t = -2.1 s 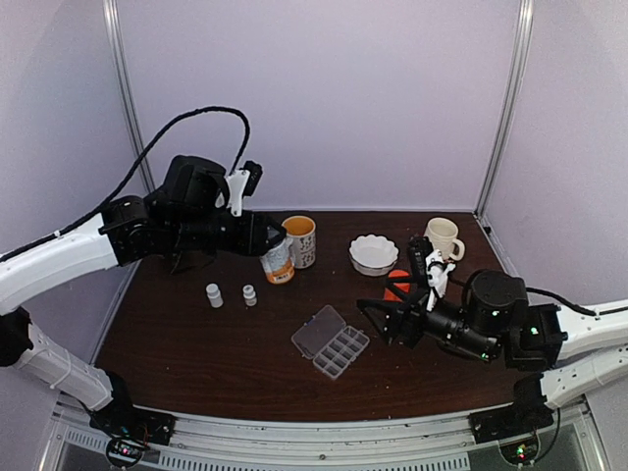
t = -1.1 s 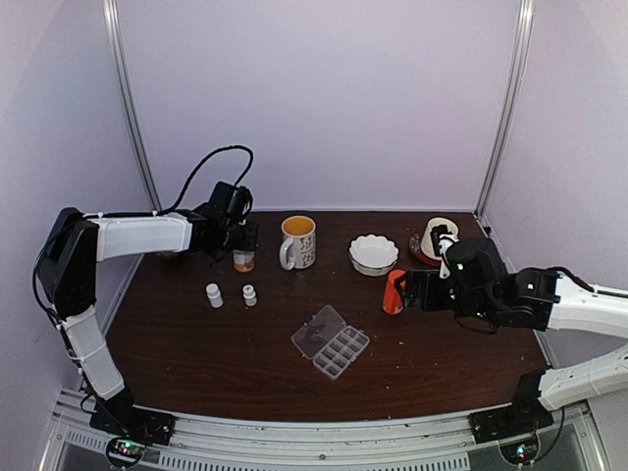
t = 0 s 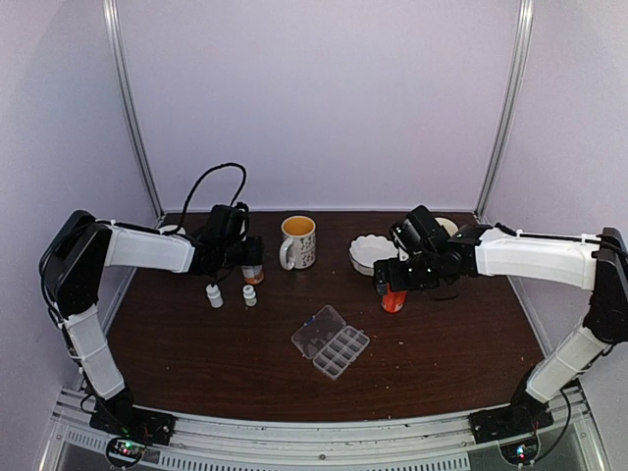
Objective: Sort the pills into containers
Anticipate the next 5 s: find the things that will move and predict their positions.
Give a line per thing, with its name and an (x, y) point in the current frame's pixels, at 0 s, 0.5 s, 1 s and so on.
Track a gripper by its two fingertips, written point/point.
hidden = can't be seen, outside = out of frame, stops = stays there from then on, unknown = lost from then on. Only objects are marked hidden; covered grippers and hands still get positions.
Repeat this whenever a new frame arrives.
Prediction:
orange pill bottle: (395, 292) (395, 292) (395, 292) (395, 291) (395, 288) (394, 273) (372, 273) (359, 277) (356, 275) (359, 280) (360, 285)
orange bottle cap: hidden hidden hidden hidden hidden (406, 259) (394, 259) (382, 264) (380, 264) (384, 267) (389, 272)
robot's left gripper: (239, 248)/(261, 248) (235, 238)/(264, 238) (233, 208)/(261, 208) (224, 217)/(249, 220) (219, 232)/(242, 236) (264, 257)/(287, 273) (304, 258)/(332, 292) (334, 262)/(358, 299) (347, 274)/(359, 298) (351, 279)/(358, 302) (364, 298)/(363, 316)
robot's right gripper: (375, 282)/(411, 279) (380, 281)/(416, 277) (383, 279)/(411, 275) (387, 278)/(409, 275) (389, 279)/(407, 276) (396, 257)/(414, 257) (380, 258)/(393, 261) (371, 264)/(380, 269) (370, 262)/(377, 267) (373, 268)/(378, 268) (390, 286)/(388, 271)

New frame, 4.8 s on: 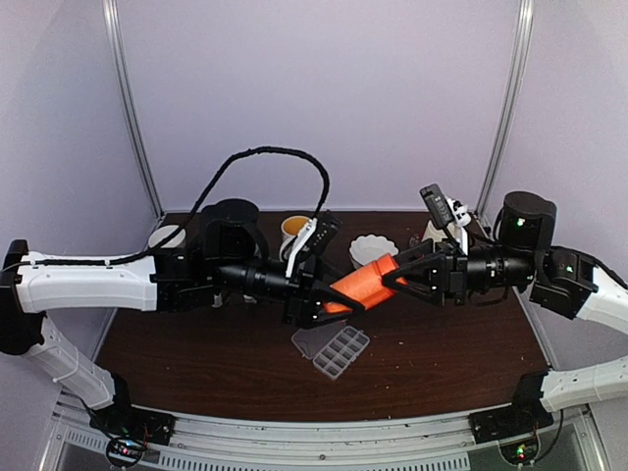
orange pill bottle: (363, 286) (355, 284) (337, 270) (337, 270) (340, 274) (347, 283) (358, 297) (366, 311) (366, 322) (364, 323) (356, 313)
orange bottle cap: (391, 272) (384, 272) (367, 260) (366, 262) (370, 268) (378, 277) (392, 291) (403, 306) (403, 319) (401, 320) (402, 315)
robot's left gripper: (360, 290)/(361, 310) (359, 296)/(357, 316) (325, 258)/(333, 289) (324, 262)/(332, 294) (329, 265)/(337, 297) (338, 271)/(343, 303) (358, 292)/(356, 319) (363, 309)/(357, 334) (363, 323)/(355, 345) stops
robot's right gripper: (385, 278)/(385, 267) (403, 290)/(400, 254) (385, 261)/(390, 267) (374, 250)/(384, 265) (363, 267)/(371, 275) (374, 275)/(377, 271) (397, 299)/(395, 272) (404, 321)/(400, 285) (403, 331)/(401, 302) (401, 323)/(400, 306) (401, 324)/(401, 307)

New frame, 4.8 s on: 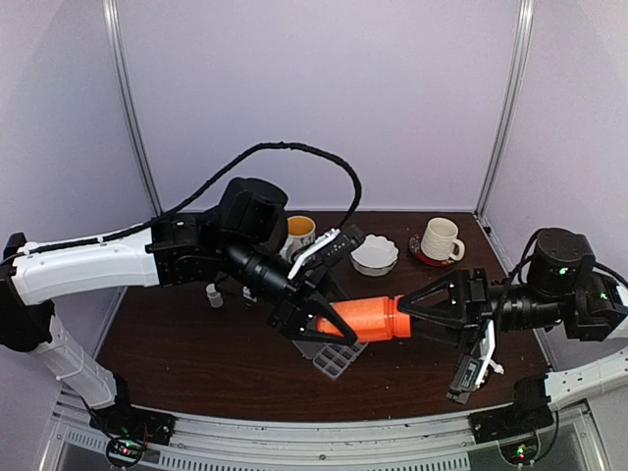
orange pill bottle: (363, 320) (346, 303) (330, 286) (308, 264) (292, 262) (285, 271) (283, 274) (283, 279) (285, 290) (285, 311) (286, 322)
orange bottle cap: (401, 317) (404, 312) (406, 306) (399, 305) hidden hidden hidden (406, 334) stops
robot's left gripper: (359, 321)/(353, 340) (357, 323)/(346, 344) (342, 310)/(328, 338) (307, 251)/(313, 277) (285, 252)/(294, 276) (277, 266)/(287, 289) (273, 268)/(283, 292) (280, 272)/(290, 295) (280, 286)/(291, 306) (279, 317)/(290, 336) (281, 320)/(291, 339)
robot's right gripper: (401, 320)/(401, 305) (411, 326)/(413, 307) (410, 329)/(411, 301) (391, 306)/(399, 280) (402, 320)/(416, 307) (404, 341)/(418, 331) (392, 338)/(417, 322) (377, 326)/(385, 321) (353, 327)/(360, 322) (352, 327)/(357, 323) (354, 331)/(357, 329)

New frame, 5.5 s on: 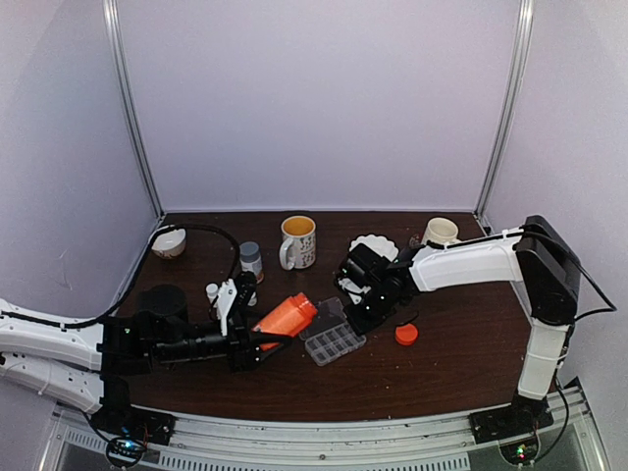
orange pill bottle: (285, 322) (285, 326) (293, 336) (304, 346) (313, 344) (313, 343) (315, 346) (317, 346) (322, 346) (320, 345) (318, 342)
robot's left gripper: (279, 319)/(290, 337) (279, 319)/(290, 337) (283, 335)/(295, 351) (296, 347)/(310, 360) (303, 346)/(318, 358) (305, 346)/(319, 358) (305, 349)/(321, 360) (302, 351)/(318, 362) (310, 350)/(326, 361) (305, 350)/(323, 360) (301, 349)/(318, 358)
robot's right gripper: (356, 327)/(356, 327) (363, 315)/(372, 311) (369, 305)/(378, 302) (370, 311)/(380, 308) (397, 307)/(409, 299) (396, 305)/(410, 294) (398, 303)/(412, 291) (398, 303)/(412, 291) (398, 303)/(412, 291) stops

